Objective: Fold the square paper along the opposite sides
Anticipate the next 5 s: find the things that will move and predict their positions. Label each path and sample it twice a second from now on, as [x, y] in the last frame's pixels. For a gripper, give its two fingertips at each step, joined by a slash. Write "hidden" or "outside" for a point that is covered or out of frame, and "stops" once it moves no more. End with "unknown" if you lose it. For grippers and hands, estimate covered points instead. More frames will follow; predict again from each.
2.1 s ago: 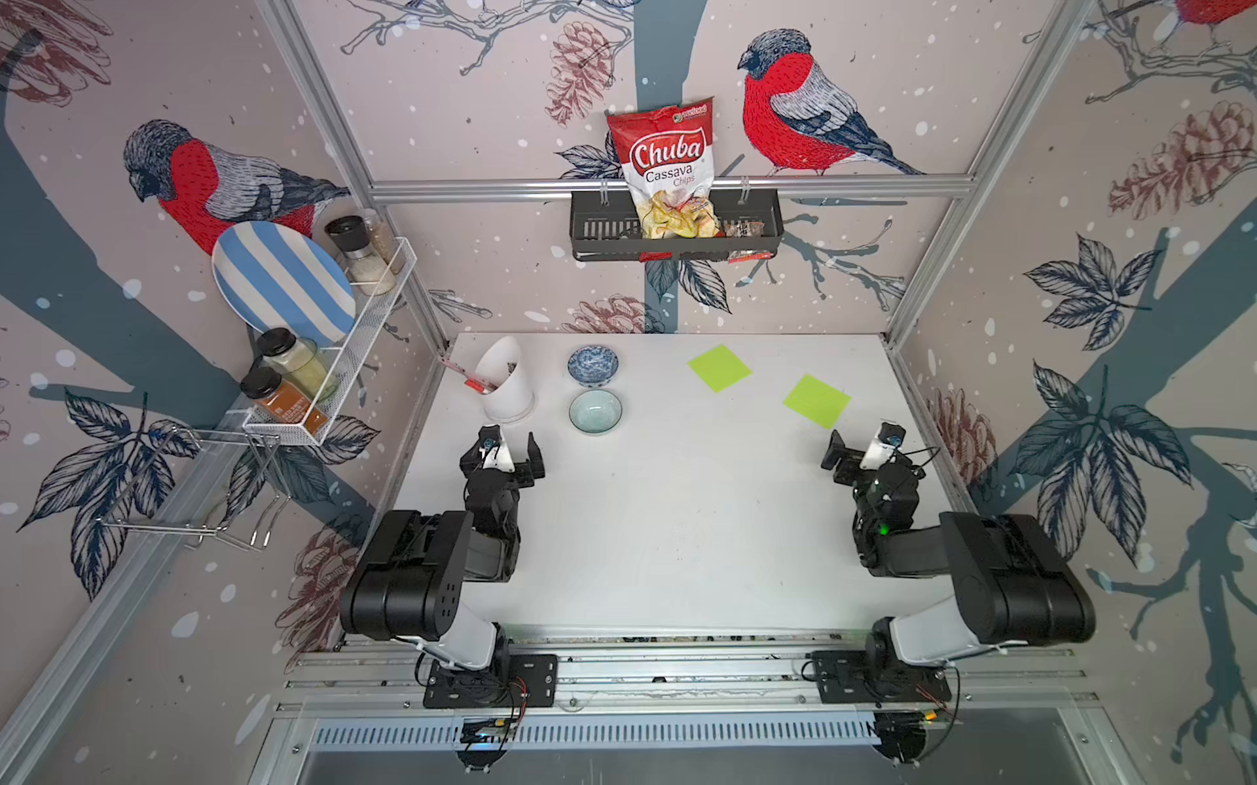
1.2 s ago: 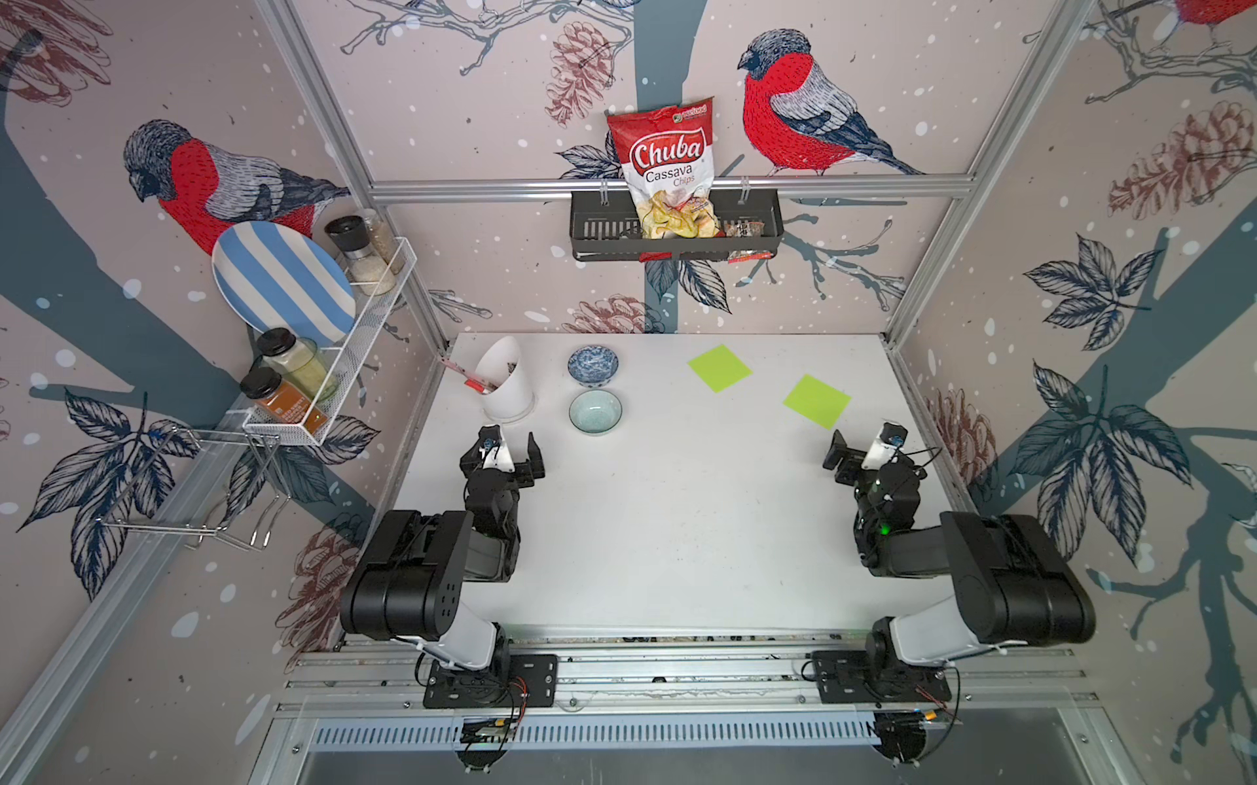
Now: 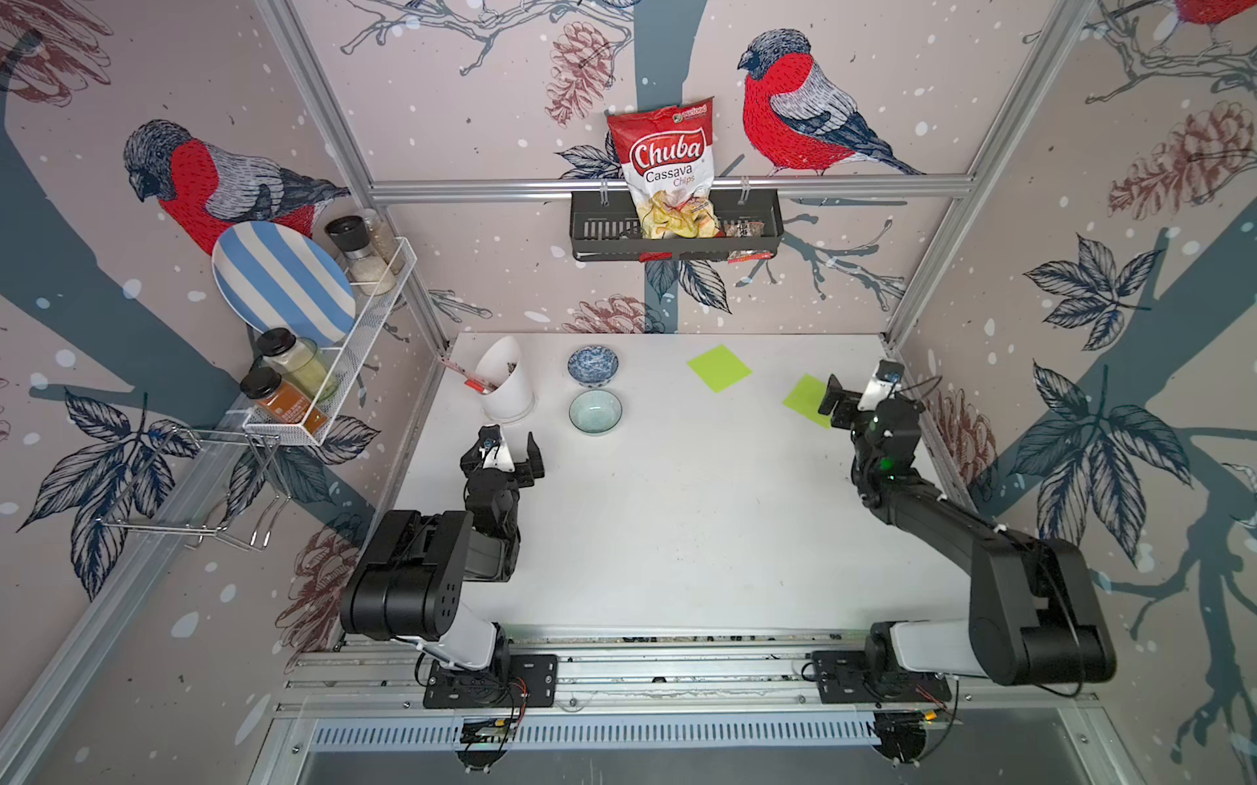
lime green square paper: [817, 400] [817, 400] [817, 400] [817, 400] [786, 414] [747, 456] [719, 488] stops
robot's left gripper: [483, 441]/[529, 435] [529, 386]/[535, 385] [637, 384]/[638, 384] [673, 412]/[674, 412] [668, 415]/[669, 415] [657, 411]/[657, 411] [660, 430]/[661, 430] [691, 463]/[692, 463] [702, 480]/[703, 480] [695, 494]/[696, 494] [698, 494]/[698, 494]
robot's right gripper: [834, 378]/[883, 387] [858, 396]/[860, 397] [836, 398]/[837, 398] [823, 397]/[824, 397] [798, 408]/[799, 408] [744, 460]/[744, 460] [721, 481]/[722, 481] [758, 465]/[779, 467] [755, 470]/[772, 475] [735, 481]/[755, 486] [732, 488]/[752, 494]

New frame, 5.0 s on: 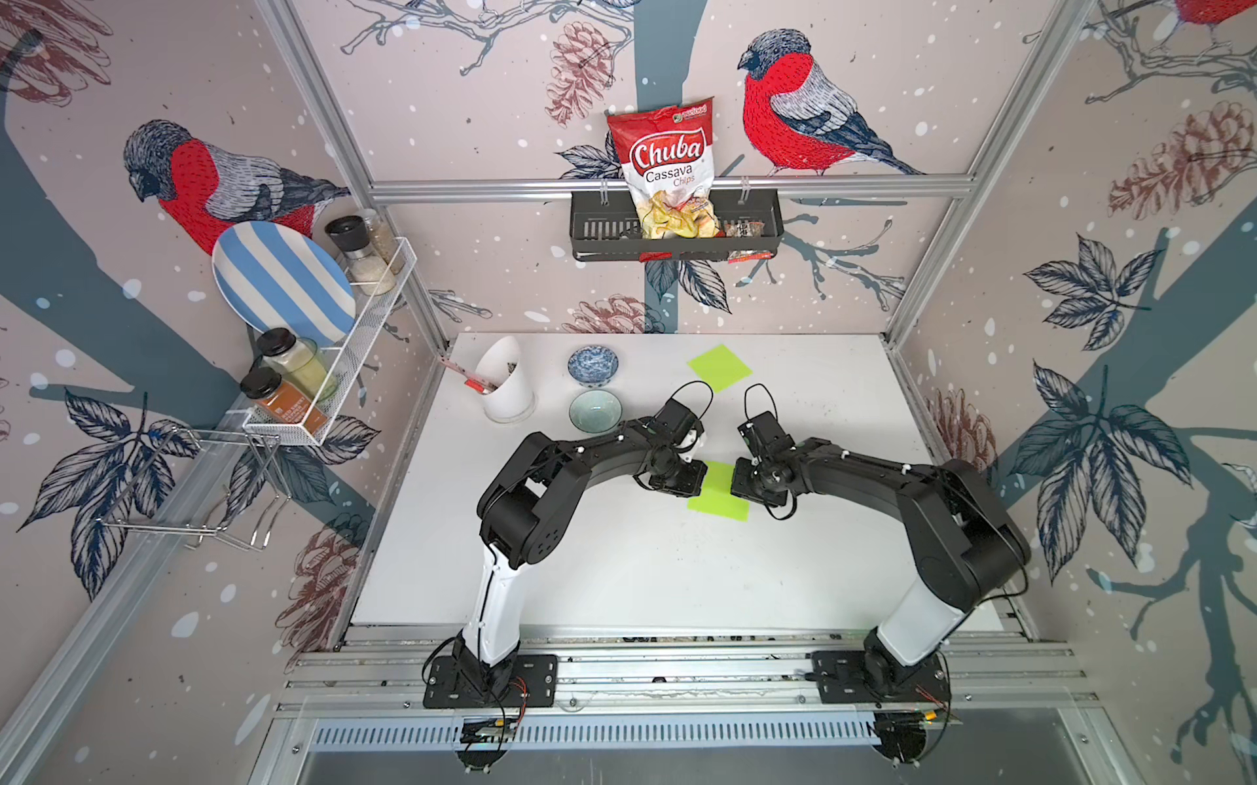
lime green square paper: [721, 491] [718, 486] [715, 484] [712, 482] [711, 481] [726, 441] [747, 387] [736, 378] [716, 381] stops
robot's left gripper: [698, 494]/[698, 494] [698, 494]/[699, 494] [698, 492]/[699, 492] [692, 482]/[692, 482] [696, 418]/[697, 418] [658, 339]/[704, 360] [683, 360]/[703, 406] [693, 362]/[698, 411] [696, 366]/[695, 403] [694, 374]/[693, 387] [691, 374]/[691, 378]
robot's right gripper: [732, 488]/[752, 494] [723, 482]/[742, 488] [721, 481]/[736, 486] [719, 481]/[728, 484] [718, 484]/[727, 486] [738, 427]/[745, 427] [773, 374]/[777, 367] [755, 379]/[757, 368] [738, 381]/[740, 369] stops

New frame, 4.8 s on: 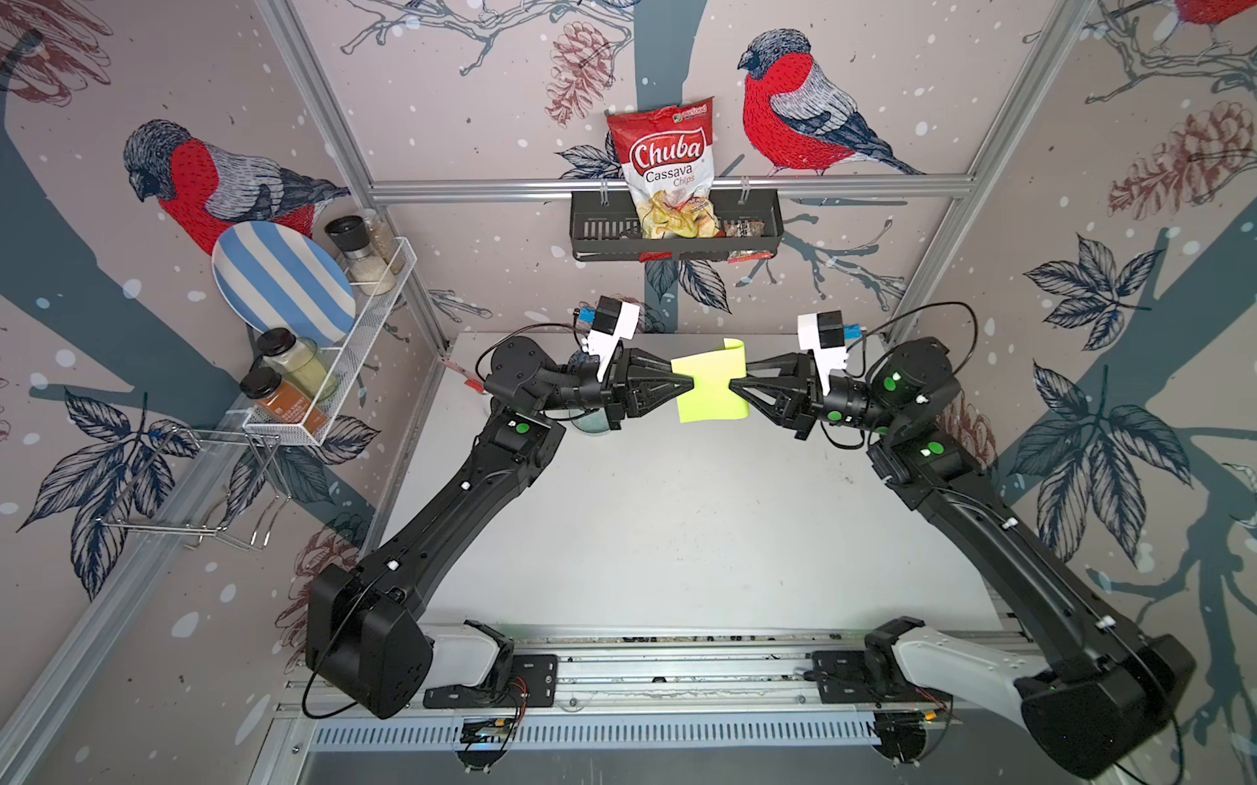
robot's right gripper: [731, 382]/[733, 370] [729, 392]/[734, 365] [787, 337]/[817, 323] [755, 367]/[771, 343] [748, 388]/[757, 357] [733, 403]/[738, 370] [722, 411]/[725, 377] [705, 412]/[707, 378] [693, 406]/[696, 377] [691, 405]/[693, 382] [689, 407]/[691, 387]

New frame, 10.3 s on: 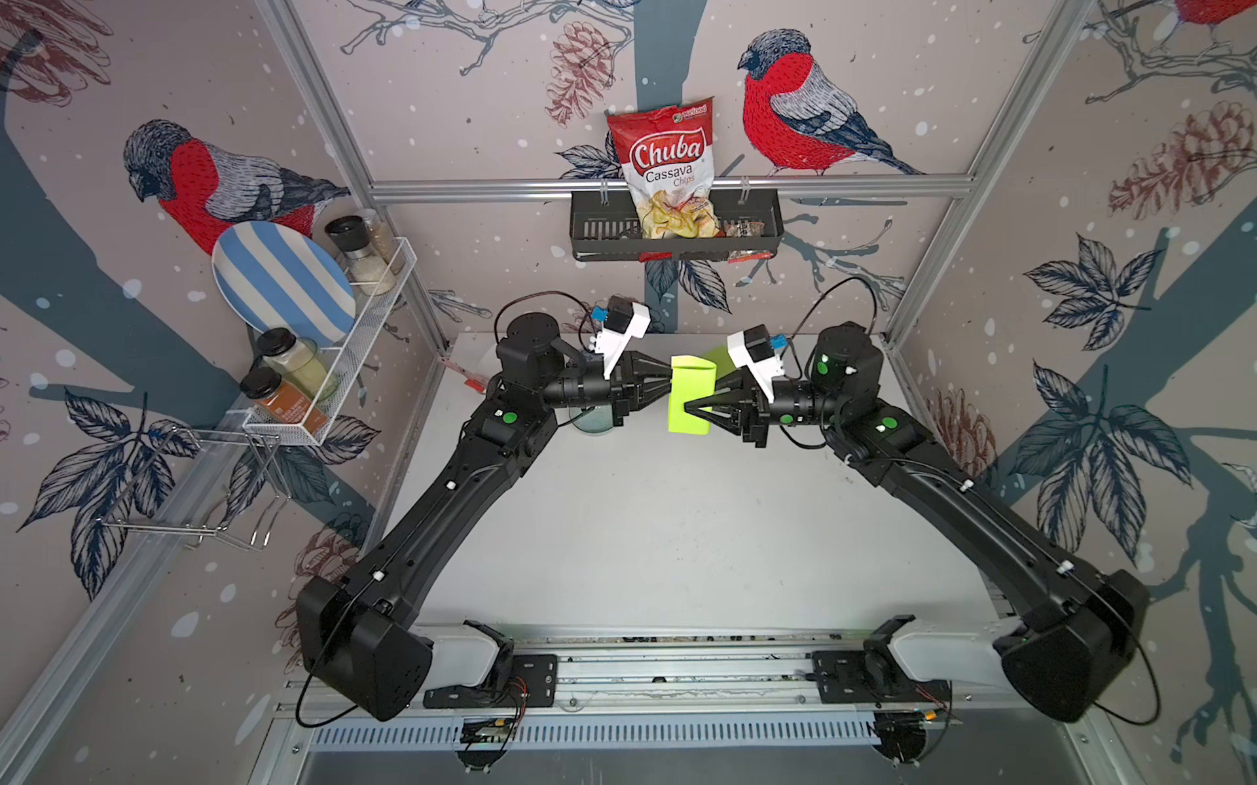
robot's left gripper: [688, 376]/[688, 377] [688, 377]/[689, 378] [686, 377]/[686, 378] [667, 345]/[679, 380] [681, 368]/[679, 426] [678, 361]/[683, 411] [680, 377]/[682, 392] stops

